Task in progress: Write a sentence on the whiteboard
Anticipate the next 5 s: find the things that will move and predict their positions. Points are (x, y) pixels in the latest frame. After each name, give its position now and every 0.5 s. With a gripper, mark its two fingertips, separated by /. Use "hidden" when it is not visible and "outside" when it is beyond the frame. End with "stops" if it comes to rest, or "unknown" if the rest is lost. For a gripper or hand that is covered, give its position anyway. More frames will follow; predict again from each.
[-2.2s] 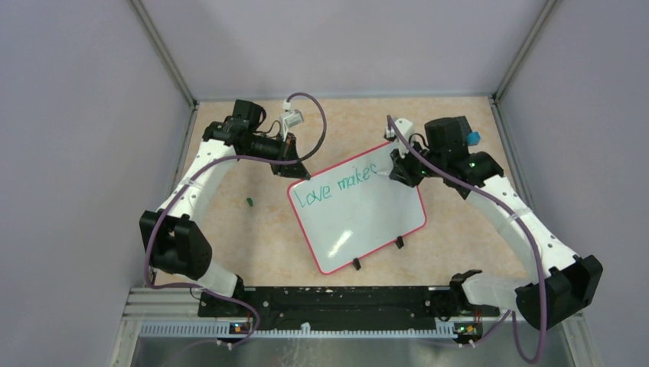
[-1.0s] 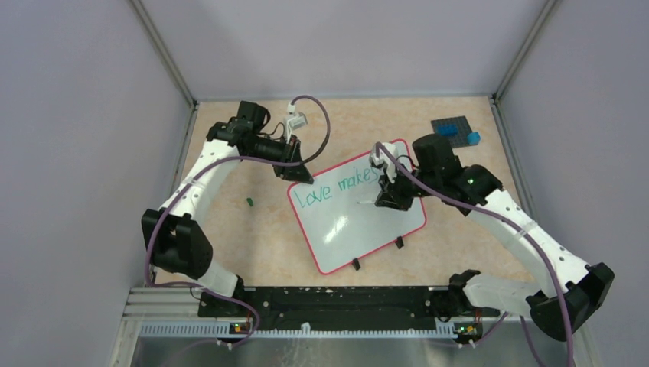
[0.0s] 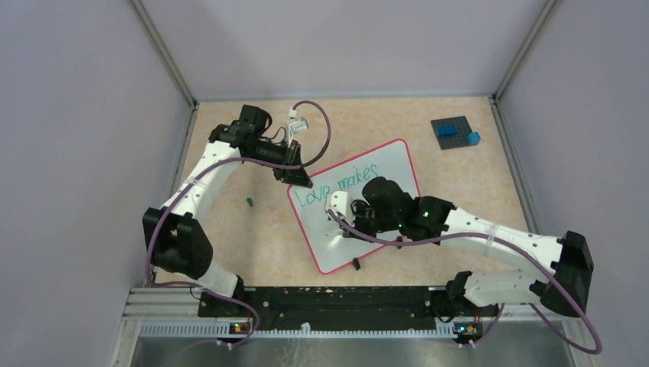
white marker pen: (344, 233) (344, 231) (344, 229) (345, 232) (345, 236) (347, 236) (344, 227) (345, 228) (346, 229) (350, 229) (353, 224)
robot's right gripper: (343, 232)/(343, 231) (340, 230)/(340, 229) (344, 226)/(344, 225) (343, 229)/(343, 228) (346, 239)/(346, 239) (345, 233)/(345, 232) (341, 225)/(342, 225) (343, 225)/(343, 224) (347, 231)/(347, 230) (351, 227)/(351, 226) (353, 222)/(354, 222)

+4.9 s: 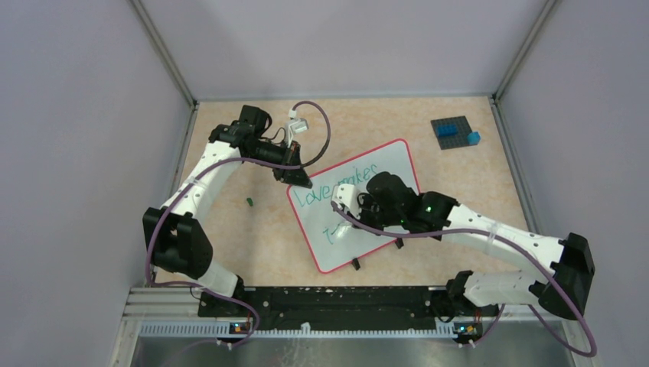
white marker pen: (354, 224) (351, 223) (350, 227) (353, 235) (359, 233) (366, 232) (369, 232) (364, 225) (361, 220) (362, 225) (364, 229)
robot's right gripper: (354, 223)/(354, 222) (348, 219)/(348, 219) (351, 229)/(351, 228) (356, 235)/(356, 234) (361, 229)/(361, 228) (369, 228)/(369, 227) (370, 230)/(370, 229) (364, 222)/(364, 222) (362, 218)/(363, 217) (365, 225)/(365, 225) (366, 230)/(366, 229)

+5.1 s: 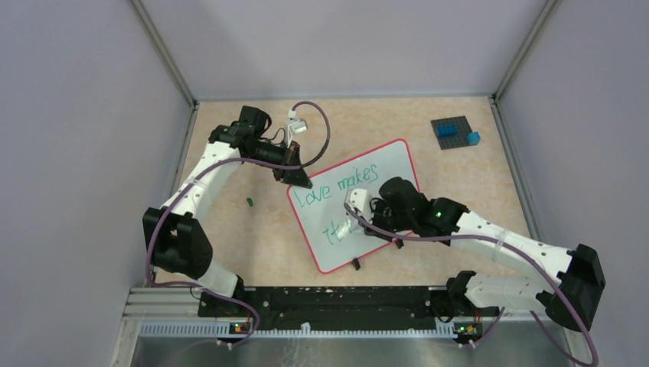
white marker pen: (364, 230) (365, 224) (366, 220) (368, 226) (368, 227) (370, 222) (372, 222) (373, 219) (371, 220) (373, 226) (377, 221)
robot's right gripper: (366, 229)/(366, 229) (366, 223)/(367, 222) (367, 219)/(367, 218) (368, 227)/(368, 226) (365, 230)/(365, 229) (371, 222)/(371, 221) (376, 221)/(376, 220) (375, 218)/(375, 217) (370, 220)/(371, 220) (374, 226)/(374, 226) (378, 221)/(378, 220)

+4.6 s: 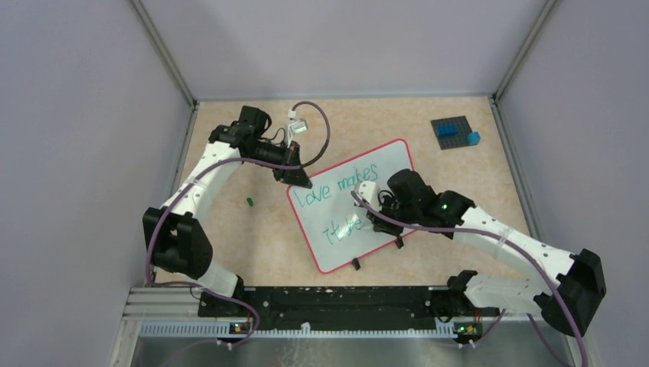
white marker pen: (374, 227) (377, 220) (379, 218) (379, 214) (377, 210) (379, 217) (384, 222) (385, 215) (388, 210) (386, 208) (387, 215)
robot's right gripper: (375, 226)/(375, 225) (378, 219)/(378, 219) (377, 218)/(378, 217) (383, 214)/(383, 214) (378, 209)/(379, 208) (380, 215)/(381, 215) (386, 221)/(386, 220) (385, 215)/(385, 214) (391, 210)/(391, 210) (386, 205)/(387, 205) (387, 212)/(387, 211)

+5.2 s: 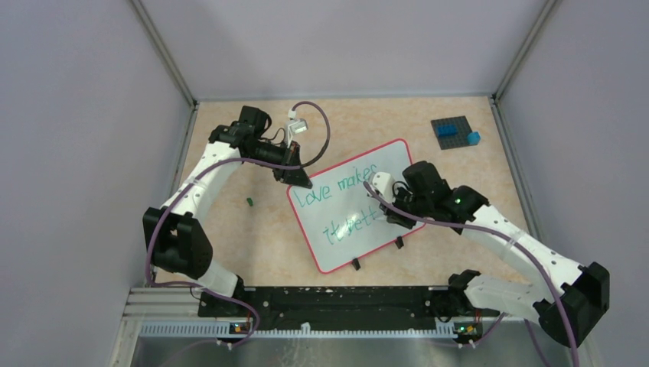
white marker pen: (387, 218) (391, 220) (393, 216) (394, 212) (395, 209) (397, 208) (395, 206) (394, 210) (397, 215) (399, 209) (400, 207)
robot's right gripper: (389, 217)/(389, 216) (394, 220)/(394, 219) (395, 213)/(396, 212) (394, 211)/(394, 211) (398, 209)/(398, 208) (399, 208)/(400, 207) (396, 205)/(396, 204) (393, 209)/(394, 208) (398, 219)/(398, 218) (401, 207)/(402, 206) (401, 203)/(402, 202)

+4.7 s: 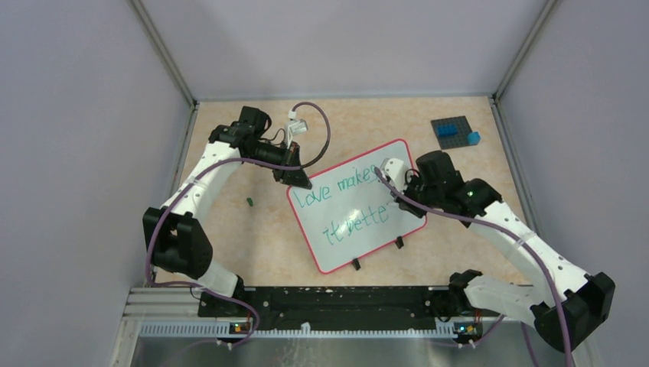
white marker pen: (400, 205) (401, 209) (402, 213) (402, 209) (404, 203) (407, 205) (409, 210) (405, 205) (394, 200) (390, 195) (388, 189)
robot's left gripper: (311, 185)/(312, 186) (311, 185)/(312, 186) (312, 185)/(312, 185) (312, 185)/(312, 185) (312, 185)/(312, 185) (312, 185)/(312, 185) (312, 185)/(312, 185) (312, 184)/(312, 185) (290, 148)/(302, 160) (237, 161)/(255, 174) (238, 188)/(250, 198)
robot's right gripper: (401, 204)/(402, 203) (403, 205)/(403, 205) (406, 214)/(406, 214) (403, 211)/(404, 210) (408, 201)/(409, 200) (409, 206)/(410, 205) (411, 211)/(411, 211) (409, 209)/(409, 208) (395, 199)/(395, 198) (389, 191)/(390, 190) (392, 188)/(392, 187)

